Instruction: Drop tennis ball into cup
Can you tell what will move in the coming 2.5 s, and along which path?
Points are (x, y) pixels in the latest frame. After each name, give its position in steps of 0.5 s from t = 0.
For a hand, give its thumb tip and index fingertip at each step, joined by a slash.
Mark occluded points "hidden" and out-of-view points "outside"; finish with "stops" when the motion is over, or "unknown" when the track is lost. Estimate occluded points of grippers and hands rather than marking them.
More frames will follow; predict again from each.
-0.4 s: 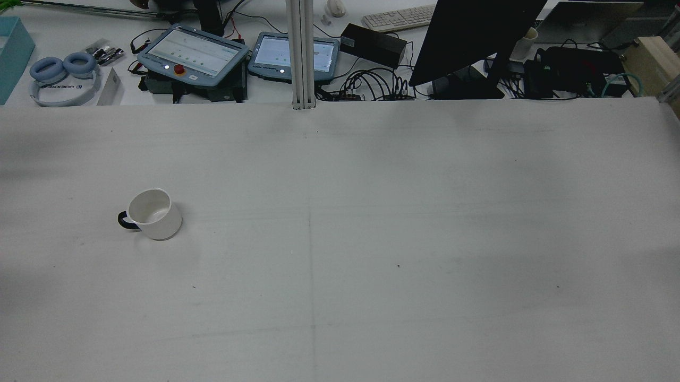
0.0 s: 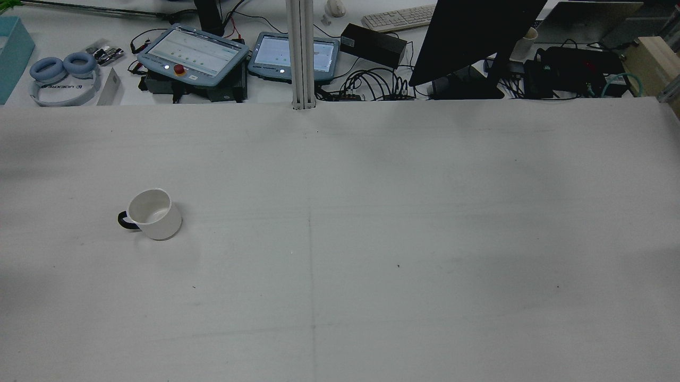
yellow-green tennis ball: hidden hidden (118, 158) (126, 166) (155, 210) (153, 213)
black and white robot hand: outside outside (126, 176)/(147, 161) (136, 181)/(157, 168) (137, 176)/(158, 164) (21, 98)/(53, 98)

